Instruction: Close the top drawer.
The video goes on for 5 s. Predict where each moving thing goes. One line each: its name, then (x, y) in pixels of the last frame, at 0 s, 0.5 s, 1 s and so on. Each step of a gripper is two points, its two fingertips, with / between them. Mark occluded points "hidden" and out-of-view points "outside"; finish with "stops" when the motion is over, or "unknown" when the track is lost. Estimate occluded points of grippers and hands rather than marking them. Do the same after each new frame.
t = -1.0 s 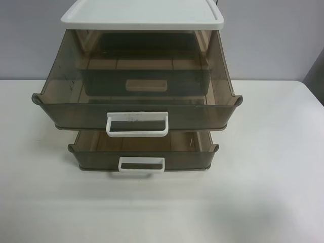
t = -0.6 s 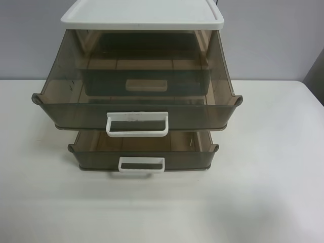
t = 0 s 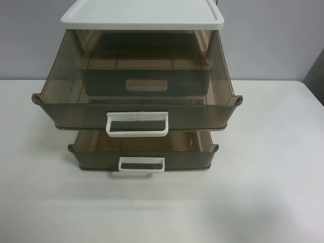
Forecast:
black robot gripper: outside outside outside outside outside outside (244, 105)/(220, 169) (206, 122)/(185, 190) (175, 128)/(156, 198) (147, 128)/(135, 198) (135, 124)/(128, 189)

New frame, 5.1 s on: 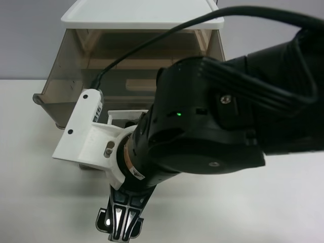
translucent brown drawer with white handle: (138, 80) (136, 69) (139, 60) (142, 52) (143, 48) stops
black robot gripper: (133, 123)/(127, 187) (131, 98)/(128, 162) (138, 71)/(134, 131) (142, 51)/(138, 104) (141, 45)/(137, 93) (144, 42)/(137, 95) (213, 35)/(192, 96) outside outside outside outside

